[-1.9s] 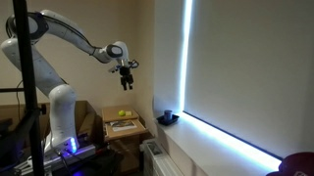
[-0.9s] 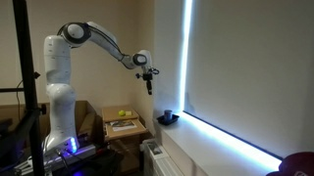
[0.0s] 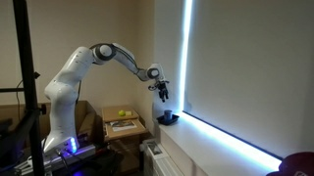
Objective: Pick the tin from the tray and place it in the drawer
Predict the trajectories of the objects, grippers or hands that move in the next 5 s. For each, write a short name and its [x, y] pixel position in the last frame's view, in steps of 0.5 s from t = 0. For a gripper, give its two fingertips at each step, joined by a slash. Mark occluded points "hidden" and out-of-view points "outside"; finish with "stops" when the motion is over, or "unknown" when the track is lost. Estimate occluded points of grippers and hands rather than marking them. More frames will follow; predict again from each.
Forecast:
gripper: [164, 102]/[167, 99] [163, 107]/[168, 104] [164, 109]/[170, 106] [169, 113]/[175, 110] [162, 108]/[166, 106] [163, 109]/[167, 106] [167, 113]/[172, 110] [166, 115]/[171, 112] stops

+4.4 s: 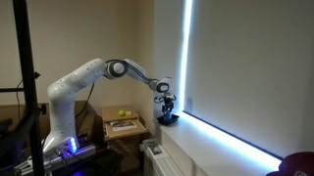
blue tin can: [168, 116] [167, 116] [167, 106] [165, 95] [159, 94] [157, 98] [142, 106] [130, 108] [122, 109] [113, 109] [113, 113]
gripper: [165, 116]/[170, 114] [166, 117]/[170, 114] [167, 109]/[172, 107] [164, 93]/[168, 92] [160, 91]/[162, 91] [158, 97]/[160, 95] [145, 104]/[144, 104] [125, 109]/[123, 108] [119, 110]/[116, 109] [115, 108]/[111, 106] [119, 109]/[115, 107]

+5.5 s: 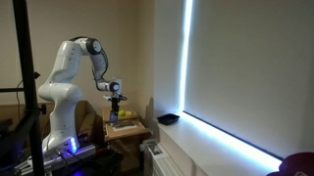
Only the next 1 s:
blue tin can: [114, 117] [117, 122] [120, 124]
gripper: [116, 116]/[114, 114] [119, 120]/[117, 118] [121, 122]/[121, 119]

